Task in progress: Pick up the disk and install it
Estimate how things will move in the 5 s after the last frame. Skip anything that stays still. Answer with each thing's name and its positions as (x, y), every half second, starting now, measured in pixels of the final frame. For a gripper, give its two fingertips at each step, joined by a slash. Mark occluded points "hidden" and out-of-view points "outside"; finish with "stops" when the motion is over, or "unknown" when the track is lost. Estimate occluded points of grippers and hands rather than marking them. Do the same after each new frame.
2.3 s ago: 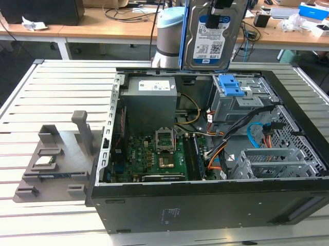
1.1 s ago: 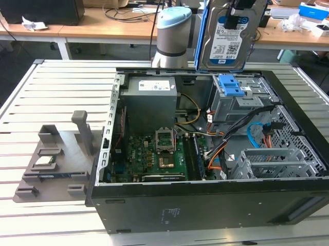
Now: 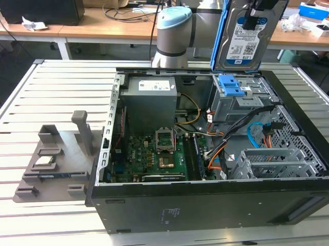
hard drive in blue caddy: (249, 32) (250, 33) (251, 33) (253, 36) (255, 39) (257, 41) (259, 44) (261, 46) (262, 48) (264, 50) (270, 57)
black two-finger gripper: (249, 29)/(246, 23) (250, 29)/(247, 23) (251, 30)/(248, 24) (253, 32)/(250, 27) (256, 35)/(253, 29) (258, 38)/(255, 32) (259, 40)/(256, 34) (261, 42)/(258, 36) (263, 44)/(260, 38) (264, 47)/(261, 40) (271, 55)/(268, 49)

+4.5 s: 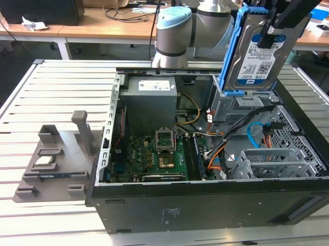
hard drive in blue caddy: (264, 50) (270, 57) (275, 63) (277, 65) (280, 69) (283, 73) (285, 76) (288, 80) (292, 86) (297, 89) (302, 91)
black two-finger gripper: (264, 47)/(261, 40) (271, 55)/(268, 49) (276, 62)/(272, 55) (279, 65)/(275, 58) (281, 69)/(277, 61) (284, 73)/(280, 65) (286, 76)/(282, 68) (290, 81)/(286, 73) (295, 88)/(290, 79) (300, 91)/(295, 82) (305, 93)/(300, 85)

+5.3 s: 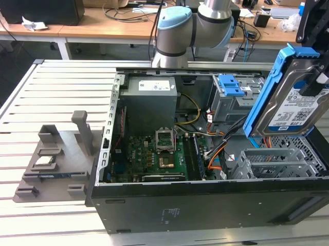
hard drive in blue caddy: (305, 93) (307, 96) (307, 99) (307, 102) (306, 106) (305, 109) (305, 112) (305, 114) (304, 116) stops
black two-finger gripper: (308, 95)/(303, 86) (309, 98)/(304, 89) (310, 102)/(305, 93) (309, 105)/(304, 95) (308, 108)/(303, 99) (307, 112)/(302, 103) (307, 115)/(302, 106) (307, 117)/(302, 108) (306, 119)/(301, 110) stops

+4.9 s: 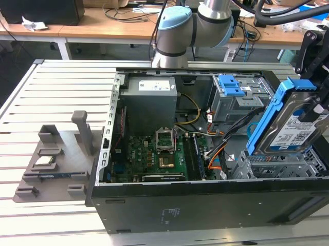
hard drive in blue caddy: (305, 117) (305, 118) (304, 119) (302, 123) (301, 126) (299, 128) (298, 130) (296, 131) (295, 134) (293, 135) (292, 138)
black two-finger gripper: (307, 121)/(302, 112) (307, 121)/(302, 112) (306, 123)/(301, 113) (304, 126)/(299, 117) (303, 129)/(297, 120) (301, 131)/(296, 122) (300, 132)/(295, 123) (298, 134)/(293, 125) (296, 137)/(291, 128) (295, 139)/(290, 129) (293, 141)/(289, 131)

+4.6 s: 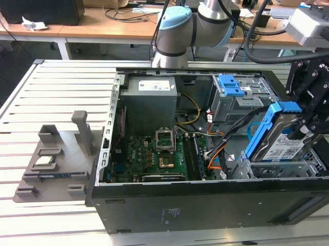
hard drive in blue caddy: (293, 136) (292, 138) (290, 140) (287, 144) (278, 157) (272, 166) (267, 172) stops
black two-finger gripper: (295, 139)/(290, 130) (293, 141)/(288, 132) (291, 143)/(287, 134) (290, 145)/(285, 134) (290, 146)/(281, 130) (289, 145)/(280, 131) (288, 143)/(282, 133) (286, 140)/(283, 136) (285, 139)/(284, 137) (285, 139)/(284, 137) (289, 138)/(288, 136)

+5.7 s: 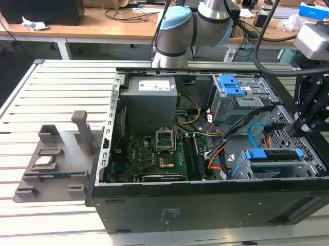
black two-finger gripper: (295, 137)/(294, 134) (297, 136)/(296, 133) (299, 134)/(298, 132) (300, 133)/(299, 130) (296, 130)/(295, 127) (292, 127)/(290, 124) (286, 123)/(284, 120) (280, 119)/(278, 116) (277, 117)/(276, 114) stops

